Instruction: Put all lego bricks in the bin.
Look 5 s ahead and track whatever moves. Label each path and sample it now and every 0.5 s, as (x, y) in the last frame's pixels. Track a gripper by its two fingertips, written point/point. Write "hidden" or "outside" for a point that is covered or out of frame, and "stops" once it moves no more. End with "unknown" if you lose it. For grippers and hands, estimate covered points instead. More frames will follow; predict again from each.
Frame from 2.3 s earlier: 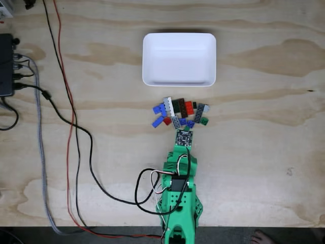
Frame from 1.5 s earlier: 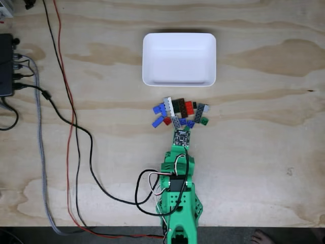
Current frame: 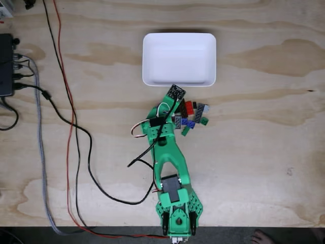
blue square brick: hidden hidden (155, 109) hidden hidden hidden hidden hidden hidden (201, 60) (201, 60)
gripper: (162, 120)/(161, 119) (167, 91)/(165, 89) (208, 69)/(196, 57) (165, 104)/(155, 99) (163, 110)/(153, 108) (161, 104)/(153, 104) (162, 109)/(159, 109) (155, 87)/(152, 86) (203, 59)/(189, 53) (158, 100)/(141, 97) (160, 102)/(143, 104)

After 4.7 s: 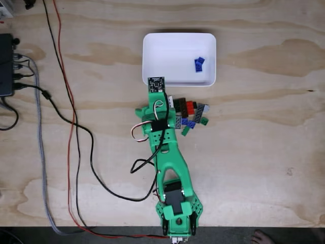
blue square brick: (201, 60) (201, 60) (201, 60) (201, 60) (201, 60) (201, 60) (201, 60) (201, 60) (199, 73) (199, 76) (199, 76)
blue rectangular brick: hidden (158, 97) (158, 97) (158, 97) (158, 97) hidden hidden (168, 65) (174, 54) (176, 52) (176, 52)
gray rectangular brick: (167, 103) (167, 103) hidden hidden hidden hidden hidden (174, 65) (173, 60) stops
long white brick: (171, 106) (171, 106) (172, 104) (176, 100) (177, 99) (178, 98) (178, 98) hidden hidden hidden (178, 98)
dark green brick: (177, 105) (177, 105) (178, 105) (181, 102) (183, 101) (183, 100) (183, 100) hidden hidden hidden (183, 100)
long brown brick: (183, 108) (183, 108) (185, 107) (188, 105) (189, 104) (189, 104) (189, 104) (189, 104) hidden hidden (189, 104)
red rectangular brick: (190, 108) (190, 108) (191, 107) (195, 105) stops
gripper: (161, 105)/(144, 105) (161, 104)/(144, 107) (166, 108)/(150, 109) (170, 100)/(158, 100) (171, 98)/(156, 100) (170, 92)/(158, 93) (161, 100)/(156, 101) (172, 68)/(167, 67) (193, 70)/(173, 63) (174, 127)/(155, 123) (177, 126)/(159, 124)

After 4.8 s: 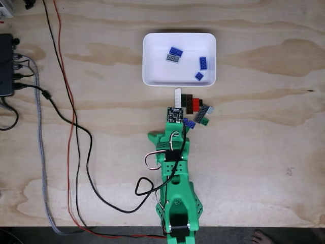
long brown brick: (189, 104) (189, 104) (191, 103) (196, 100) hidden (196, 100) stops
red rectangular brick: (196, 105) (196, 105) (197, 103) (202, 97) stops
small black brick: (201, 103) (201, 103) (202, 101) (207, 95) stops
long dark gray brick: (202, 113) (202, 112) (205, 111) (211, 111) stops
small light gray brick: (210, 110) (211, 110) (212, 111) (217, 112) stops
green square brick: (205, 121) (205, 121) (207, 122) (214, 126) stops
blue square brick: (191, 124) hidden hidden (202, 127) stops
blue square brick: (185, 121) hidden hidden (201, 116) stops
gray rectangular brick: hidden hidden (179, 122) hidden (190, 73) (184, 69) stops
red square brick: hidden hidden (171, 119) (171, 119) (171, 119) hidden hidden hidden (171, 119) hidden (182, 76)
gripper: (176, 131)/(158, 128) (184, 123)/(167, 121) (193, 122)/(187, 121) (185, 116)/(181, 115) (195, 76)/(191, 75) (187, 85)/(166, 79) (173, 126)/(159, 124) (181, 119)/(167, 118) (179, 117)/(175, 116) (172, 103)/(169, 103) (197, 72)/(188, 68)

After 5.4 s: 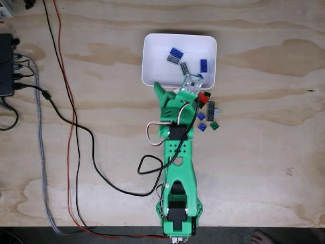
long white brick: (177, 98) (177, 98) (177, 98) (178, 90) (179, 79) (180, 69) (187, 66) (188, 50) stops
dark green brick: hidden (183, 100) (183, 100) (184, 92) (185, 81) (185, 71) (195, 73) stops
gripper: (182, 90)/(164, 83) (181, 124)/(169, 120) (191, 114)/(175, 111) (191, 103)/(176, 101) (184, 107)/(179, 107) (178, 77)/(173, 76) (198, 74)/(176, 64) (180, 148)/(167, 144) (195, 142)/(184, 137) (193, 135)/(187, 133) (182, 127)/(180, 126)

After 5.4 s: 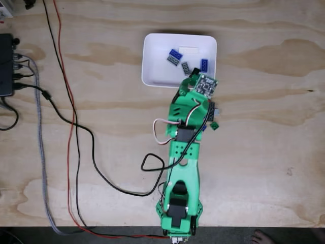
blue square brick: (202, 127) hidden (202, 127) (202, 127) hidden hidden hidden hidden (201, 55) stops
narrow green brick: (194, 80) hidden (201, 82) (201, 82) (201, 82) (201, 82) (201, 82) hidden (201, 82) stops
gripper: (199, 76)/(197, 75) (203, 80)/(191, 70) (191, 137)/(184, 132) (213, 133)/(205, 127) (205, 128)/(199, 124) (205, 122)/(203, 121) (194, 99)/(192, 96) (204, 72)/(193, 61) (188, 118)/(178, 111) (206, 122)/(199, 116) (209, 116)/(204, 111)

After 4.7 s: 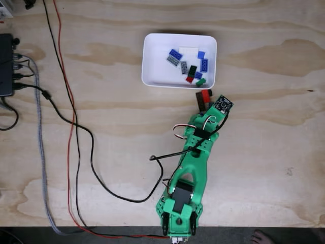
green square brick: hidden hidden (215, 124) (215, 124) (215, 124) (215, 124) hidden hidden hidden hidden (166, 79)
blue square brick: hidden hidden hidden (198, 63) (199, 57) (201, 52) stops
gripper: (208, 124)/(201, 117) (207, 114)/(204, 112) (197, 105)/(195, 103) (203, 61)/(197, 56) (180, 107)/(171, 102) (207, 137)/(199, 133) (222, 129)/(213, 125) (221, 124)/(214, 121) (219, 124)/(216, 123) (202, 83)/(198, 82) (192, 71)/(177, 64)

